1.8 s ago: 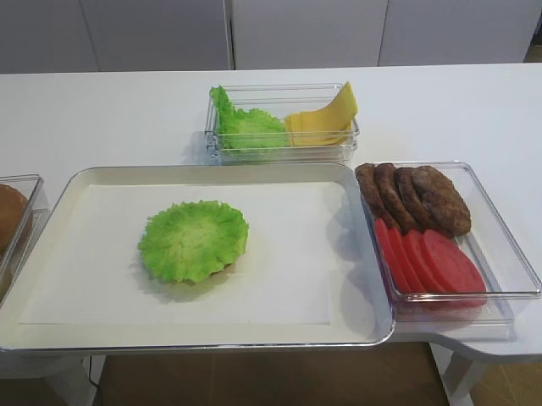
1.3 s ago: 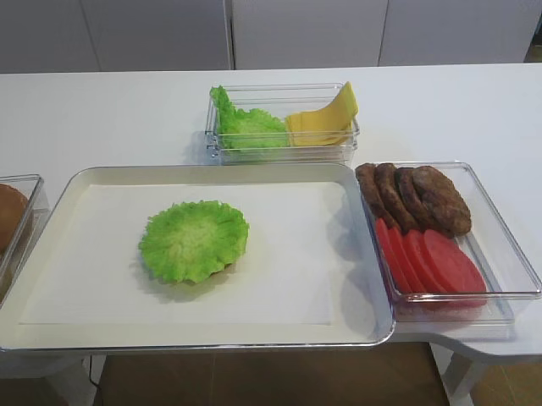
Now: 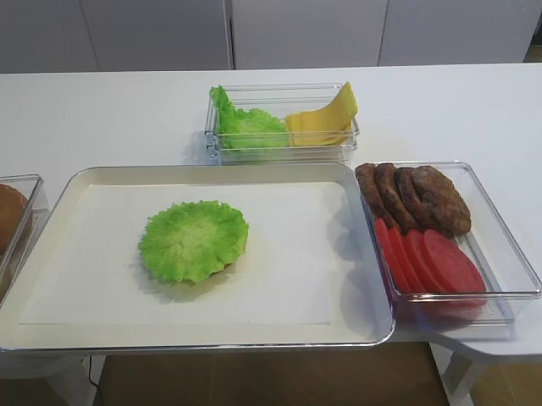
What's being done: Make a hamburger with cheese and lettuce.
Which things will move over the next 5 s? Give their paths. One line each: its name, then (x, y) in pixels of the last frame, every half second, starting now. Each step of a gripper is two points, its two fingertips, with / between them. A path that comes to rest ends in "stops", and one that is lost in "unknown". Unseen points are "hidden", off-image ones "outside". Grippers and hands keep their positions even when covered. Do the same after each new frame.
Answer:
red tomato slice: (391, 257) (391, 257) (391, 257) (391, 257) (391, 257) (391, 257) (391, 257) (391, 257) (394, 256) (396, 254) (398, 244)
robot's right gripper: outside outside (455, 152)/(496, 157) (377, 196)/(419, 189) (354, 233)/(394, 220) (354, 246)/(387, 235) (355, 244)/(387, 232) (356, 245)/(383, 234) (369, 236)/(375, 234) (371, 233)/(376, 231) (373, 224)/(377, 222)

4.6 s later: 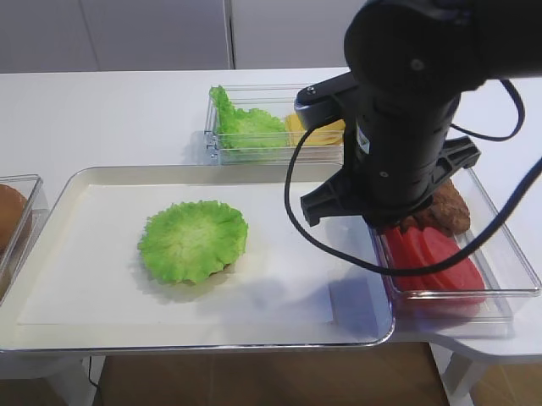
red tomato slice: (396, 254) (398, 242) (390, 198) (359, 165) (297, 168) (232, 188) (217, 192) (213, 203) (211, 206) (207, 208) (203, 213)
robot's right gripper: (371, 233)/(376, 231) (374, 223)/(378, 221) (368, 168)/(373, 167) (348, 124)/(352, 123) (252, 146)/(256, 144) (191, 170)/(194, 167) (180, 173)/(183, 169) (178, 189)/(181, 185) (176, 190)/(179, 186) (170, 197)/(180, 187) (162, 208)/(179, 192)

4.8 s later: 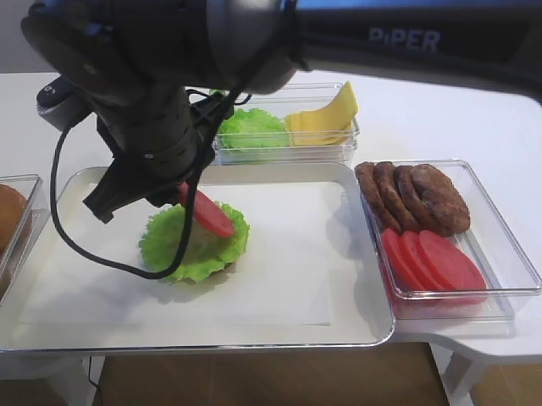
red tomato slice: (205, 210) (200, 219) (196, 226) (191, 234) stops
robot's right gripper: (165, 204)/(180, 189) (157, 215)/(175, 199) (159, 222)/(179, 205) (170, 221)/(203, 195) (264, 156)/(298, 144) (356, 95)/(392, 89) (452, 117)/(492, 112) outside outside outside outside

